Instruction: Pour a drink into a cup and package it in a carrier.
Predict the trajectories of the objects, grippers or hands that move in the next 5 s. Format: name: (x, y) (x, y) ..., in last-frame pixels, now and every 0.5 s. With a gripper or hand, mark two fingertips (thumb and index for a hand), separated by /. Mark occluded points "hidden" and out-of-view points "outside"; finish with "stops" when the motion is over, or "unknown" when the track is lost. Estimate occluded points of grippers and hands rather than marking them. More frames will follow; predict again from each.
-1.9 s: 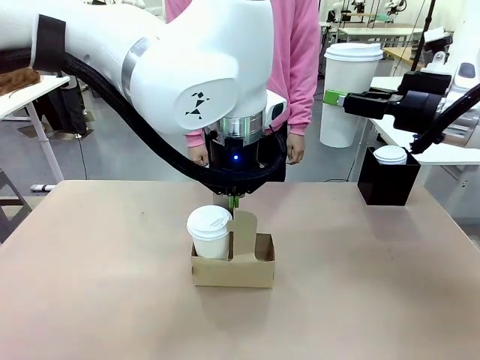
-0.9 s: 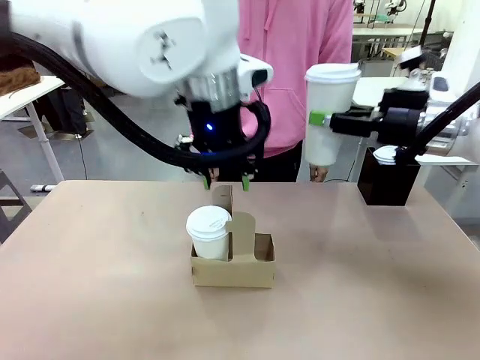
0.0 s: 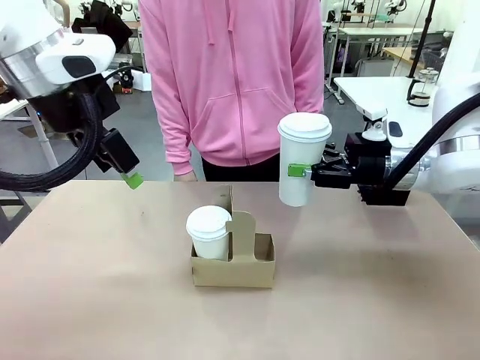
white lidded paper cup: (301, 158) (286, 170) (270, 182) (260, 195) (258, 208) (255, 221) (256, 226) (258, 229) (259, 232) stops
hand on the left: (197, 186)/(191, 191) (206, 185)/(200, 188) (216, 183)/(210, 186) (222, 182)/(216, 185) stops
robot's left gripper: (137, 184)/(112, 167) (138, 184)/(115, 167) (120, 197)/(111, 176) (105, 203)/(101, 180) stops
robot's right gripper: (285, 153)/(288, 168) (281, 155)/(285, 170) (251, 173)/(262, 189) (240, 192)/(255, 208) (240, 206)/(256, 221) (235, 219)/(250, 234) (237, 230)/(254, 245) (239, 229)/(256, 247) (241, 229)/(255, 247) (242, 227)/(259, 249) (259, 216)/(275, 238)

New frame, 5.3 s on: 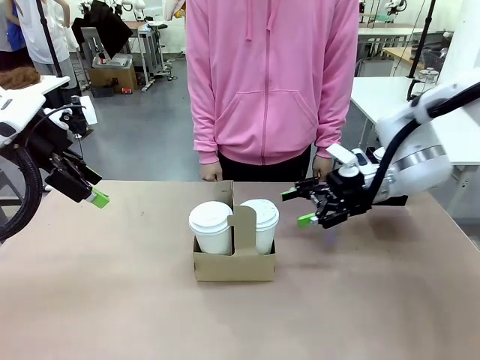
brown cardboard cup carrier: (234, 239) (234, 239) (234, 239) (234, 239) (234, 239) (235, 238) (235, 237) (256, 186) (325, 123) (390, 96) (428, 93)
white lidded paper cup: (213, 237) (213, 237) (213, 237) (213, 237) (213, 237) (214, 236) (214, 235) (242, 181) (323, 119) (380, 93) (418, 92)
white lidded paper cup: (257, 235) (257, 235) (257, 235) (257, 235) (257, 235) (258, 234) (258, 234) (277, 179) (333, 114) (402, 92) (431, 89)
hand on the left: (221, 179)/(215, 182) (223, 180)/(217, 182) (222, 179)/(216, 182) (221, 179)/(215, 181) (231, 168)/(224, 170) (235, 177)/(229, 183) (238, 191)/(233, 203) (267, 144)/(260, 152) (343, 85)/(338, 90) (407, 65)/(402, 70) (446, 65)/(442, 70)
hand on the right: (315, 177)/(319, 181) (317, 178)/(321, 182) (316, 178)/(320, 182) (315, 179)/(320, 182) (315, 179)/(319, 182) (308, 168)/(311, 172) (298, 153)/(300, 158) outside outside outside outside
robot's right gripper: (282, 200)/(297, 221) (342, 178)/(348, 194) (377, 181)/(377, 193) stops

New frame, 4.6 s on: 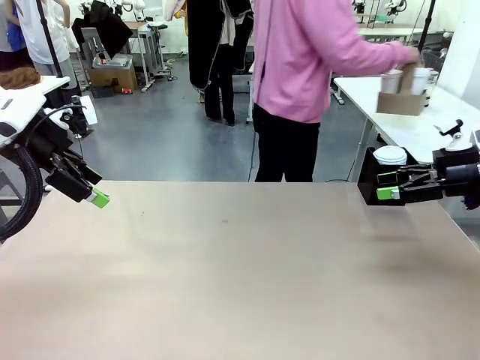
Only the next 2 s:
brown cardboard cup carrier: (402, 92) (434, 93) stops
white lidded paper cup: (390, 89) (425, 92) stops
white lidded paper cup: (416, 89) (434, 88) stops
hand on the left: (419, 62)/(414, 67) (453, 65)/(449, 70) (440, 79)/(438, 82) (356, 136)/(363, 135) (337, 143)/(342, 145)

